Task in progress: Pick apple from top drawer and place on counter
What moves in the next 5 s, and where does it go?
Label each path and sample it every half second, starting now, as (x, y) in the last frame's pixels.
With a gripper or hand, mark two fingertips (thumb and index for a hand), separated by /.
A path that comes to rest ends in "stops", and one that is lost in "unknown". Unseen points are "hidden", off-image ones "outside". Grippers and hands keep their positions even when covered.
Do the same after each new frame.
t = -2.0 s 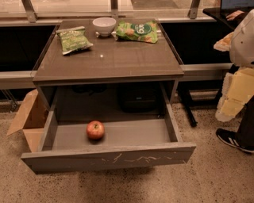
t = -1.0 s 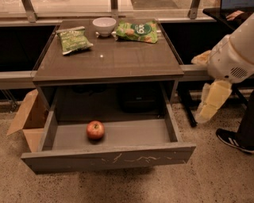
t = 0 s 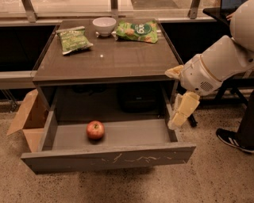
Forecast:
robot gripper: (166, 73)/(171, 127) (150, 83)/(154, 131) (139, 91)/(140, 134) (130, 94)/(130, 136) (125, 94)/(125, 135) (119, 93)/(120, 135) (104, 97)/(103, 140) (102, 100)/(101, 141) (99, 102)/(98, 143) (96, 108)/(95, 141) (92, 113)/(92, 139)

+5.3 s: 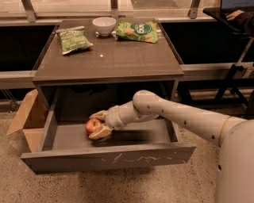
red apple: (95, 128) (97, 123) (102, 114) (104, 112) (105, 105) (108, 99) (111, 88) (116, 69) (121, 57) (121, 56) (123, 51)
robot gripper: (90, 117)/(90, 137) (91, 113)/(93, 133) (96, 105)/(99, 125) (97, 102)/(101, 123) (98, 94)/(101, 117) (100, 88)/(104, 112) (103, 76)/(106, 101) (111, 57)/(110, 80) (117, 46)/(113, 67) (117, 45)/(113, 66) (121, 40)/(115, 60)
human hand: (233, 14)/(226, 17) (233, 14)/(227, 16) (233, 14)/(226, 17) (233, 14)/(226, 17) (233, 14)/(226, 17) (233, 14)/(226, 17) (248, 17)/(244, 21) outside outside (244, 18)/(238, 21) (247, 23)/(242, 24)

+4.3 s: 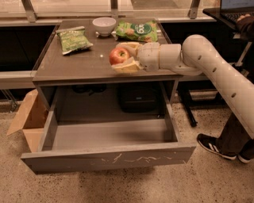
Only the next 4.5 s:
red apple: (120, 58) (123, 53) (125, 49) (128, 47) (129, 46) (129, 48) (129, 49) (129, 50) stops
robot gripper: (116, 46)/(112, 67) (120, 41)/(115, 62) (124, 38)/(117, 57) (127, 37)/(119, 54) (128, 37)/(120, 52) (128, 38)/(120, 53) (129, 40)/(121, 54) (129, 40)/(121, 55) (129, 40)/(121, 55) (140, 34)/(123, 60)
human hand: (242, 17)/(237, 20) (246, 22)/(241, 23) (247, 23)/(242, 24) stops

